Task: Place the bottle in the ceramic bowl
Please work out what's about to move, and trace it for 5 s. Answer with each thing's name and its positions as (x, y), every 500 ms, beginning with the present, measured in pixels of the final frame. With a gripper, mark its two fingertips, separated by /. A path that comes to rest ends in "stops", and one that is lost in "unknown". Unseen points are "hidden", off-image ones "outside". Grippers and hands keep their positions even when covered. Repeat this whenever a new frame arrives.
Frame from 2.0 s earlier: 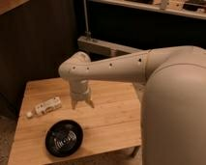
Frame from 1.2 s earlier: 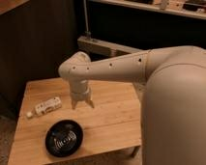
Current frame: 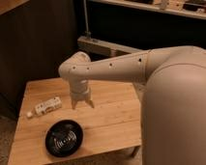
robot's right gripper: (73, 107)/(93, 105) (76, 106)/(94, 99) (82, 103)/(94, 91) (85, 102)/(94, 88) (85, 98)/(86, 83) (86, 94)/(80, 78) (85, 93)/(77, 78) (78, 94)/(68, 81) (76, 97)/(67, 84) (70, 98)/(60, 86) (65, 102)/(55, 90)

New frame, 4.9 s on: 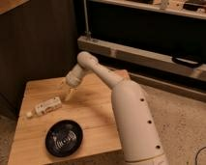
plastic bottle with white label: (45, 107) (45, 107) (45, 107) (45, 107) (45, 107) (45, 107) (43, 107) (43, 108) (47, 103) (54, 109) (61, 126)
robot's right gripper: (66, 101)/(56, 89) (62, 104)/(52, 92) (60, 105)/(51, 93) (61, 107)/(53, 95) (60, 108)/(52, 96) (59, 108)/(51, 97) (55, 107)/(51, 100) (54, 103)/(53, 102) (58, 97)/(57, 96) (66, 101)/(65, 100) (71, 117)/(70, 116)

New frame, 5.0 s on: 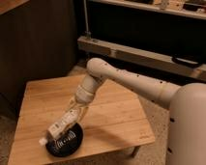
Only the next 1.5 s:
plastic bottle with white label: (61, 126) (71, 134) (73, 130) (71, 129)
robot's right gripper: (71, 117)/(70, 116) (79, 123)/(78, 122) (87, 127)/(80, 115) (87, 129)/(77, 111)

